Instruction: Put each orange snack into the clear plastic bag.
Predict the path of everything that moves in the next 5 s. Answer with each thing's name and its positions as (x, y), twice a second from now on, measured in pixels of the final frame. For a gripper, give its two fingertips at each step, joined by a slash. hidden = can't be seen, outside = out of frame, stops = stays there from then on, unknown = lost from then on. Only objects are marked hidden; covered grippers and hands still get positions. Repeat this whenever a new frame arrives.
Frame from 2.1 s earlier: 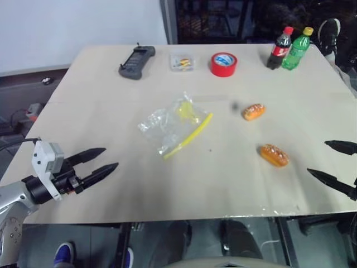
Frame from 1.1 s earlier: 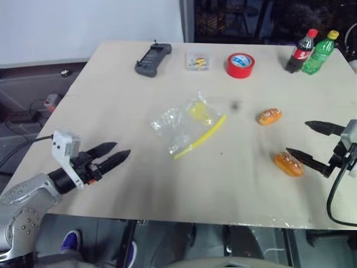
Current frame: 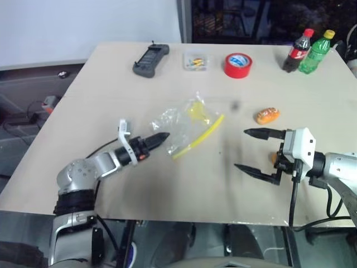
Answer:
clear plastic bag with yellow zipper: (187, 126) (190, 126) (187, 124) (182, 118) (184, 113) (194, 108) (204, 103) (201, 102) (200, 103) (200, 105) (197, 108)
orange bread roll with sprinkles: (286, 162) (284, 162) (279, 158) (279, 158) (276, 158) (274, 157) (274, 157) (275, 157) (274, 157) (276, 158) hidden
small orange bread roll: (267, 116) (266, 116) (259, 114) (258, 114) (256, 114) hidden (253, 113) (253, 113) (253, 113) hidden (253, 112)
left gripper: (168, 133)/(170, 133) (180, 130)/(182, 130) (176, 124)/(178, 125) (175, 116)/(176, 117) (172, 114)/(174, 115) (164, 117)/(166, 118) (156, 113)/(166, 122) (184, 112)/(190, 122) (190, 112)/(191, 114) (185, 105)/(187, 107) (186, 106)/(188, 109)
right gripper: (244, 131)/(234, 164) (241, 129)/(229, 161) (225, 112)/(214, 138) (205, 116)/(197, 140) (206, 112)/(196, 133) (218, 101)/(214, 113) (229, 93)/(227, 99) (219, 97)/(218, 100) (217, 99)/(216, 102) (216, 100)/(215, 103) (204, 104)/(204, 106)

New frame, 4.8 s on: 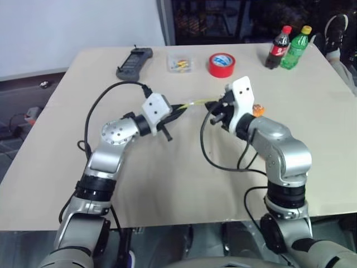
clear plastic bag with yellow zipper: (198, 107) (196, 110) (197, 110) (196, 111) (196, 112) (193, 113) (197, 114) (198, 113) (198, 114) (194, 117) (196, 119)
left gripper: (185, 105)/(187, 108) (188, 108)/(190, 111) (185, 107)/(186, 109) (185, 111)/(187, 114) (186, 112)/(187, 115) (187, 118)/(189, 121) (186, 122)/(188, 125) (182, 120)/(184, 123) (183, 124)/(185, 127) (187, 128)/(189, 131) (187, 133)/(188, 136)
right gripper: (205, 103)/(205, 105) (203, 105)/(202, 107) (202, 106)/(202, 108) (201, 109)/(201, 111) (202, 109)/(202, 111) (207, 113)/(207, 115) (218, 110)/(218, 112) (215, 110)/(215, 112) (204, 116)/(204, 117) (203, 125)/(203, 127) (207, 125)/(207, 130)

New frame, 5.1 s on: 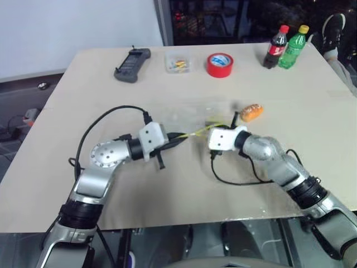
clear plastic bag with yellow zipper: (196, 119) (197, 117) (202, 108) (210, 114) (210, 117) (206, 118) (205, 117) (202, 114) (200, 114) (197, 115) (196, 116)
orange bread roll with sprinkles: hidden hidden (277, 158) (274, 152) (252, 131) (223, 124) (215, 122) (206, 120) (204, 120) stops
small orange bread roll: (252, 112) (253, 113) (257, 114) (257, 114) (256, 113) (257, 113) (257, 113) (256, 114) (255, 114) hidden (214, 120)
left gripper: (186, 133)/(188, 137) (184, 128)/(186, 131) (182, 117)/(183, 120) (187, 121)/(189, 123) (188, 123)/(190, 126) (193, 129)/(194, 132) (188, 127)/(190, 129) (182, 116)/(184, 119) (181, 115)/(183, 117) (180, 115)/(182, 117) (180, 119)/(181, 121)
right gripper: (208, 124)/(208, 131) (211, 108)/(207, 133) (250, 122)/(235, 144) (278, 146)/(267, 159) (257, 130)/(248, 137) (228, 121)/(219, 130) (226, 113)/(212, 122) (248, 107)/(232, 109) (259, 111)/(242, 113) (253, 114)/(243, 116) (222, 122)/(211, 128)

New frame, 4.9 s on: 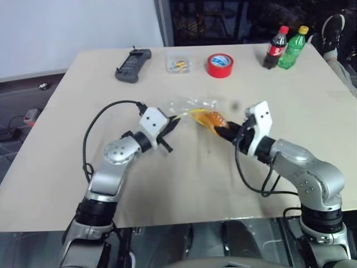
clear plastic bag with yellow zipper: (197, 115) (192, 119) (193, 120) (195, 119) (197, 114) (209, 93) (207, 119) (205, 129) stops
orange bread roll with sprinkles: (203, 118) (202, 130) (195, 127) (191, 122) (193, 118) (205, 102) (207, 117) (205, 123) (205, 123) hidden (205, 123)
small orange bread roll: (216, 121) (205, 118) (203, 119) (203, 119) (204, 114) (210, 96) (220, 118) hidden hidden hidden hidden
left gripper: (179, 116)/(181, 118) (183, 133)/(185, 136) (177, 129)/(179, 132) (173, 123)/(175, 126) (174, 115)/(176, 118) (180, 79)/(182, 82) (183, 108)/(185, 110) (189, 120)/(191, 124) stops
right gripper: (224, 121)/(214, 127) (213, 126)/(202, 132) (218, 119)/(206, 133) (228, 115)/(218, 136) (228, 108)/(226, 118) (245, 76)/(245, 82) (261, 105)/(253, 120) (207, 108)/(200, 131) (191, 113)/(188, 131) (191, 120)/(191, 123) (193, 117)/(191, 128)

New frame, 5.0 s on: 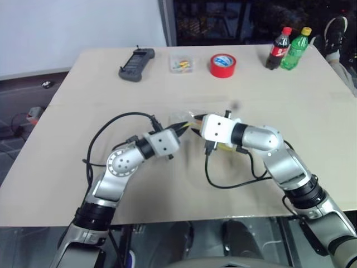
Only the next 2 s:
clear plastic bag with yellow zipper: (204, 130) (204, 130) (208, 127) (212, 124) (216, 130)
orange bread roll with sprinkles: (205, 123) hidden hidden hidden (220, 121)
left gripper: (188, 122)/(190, 125) (189, 122)/(190, 126) (189, 126)/(191, 130) (190, 129)/(192, 134) (186, 137)/(191, 150)
right gripper: (193, 117)/(191, 128) (193, 121)/(192, 124) (216, 124)/(215, 128) (240, 127)/(238, 132) (265, 131)/(259, 145)

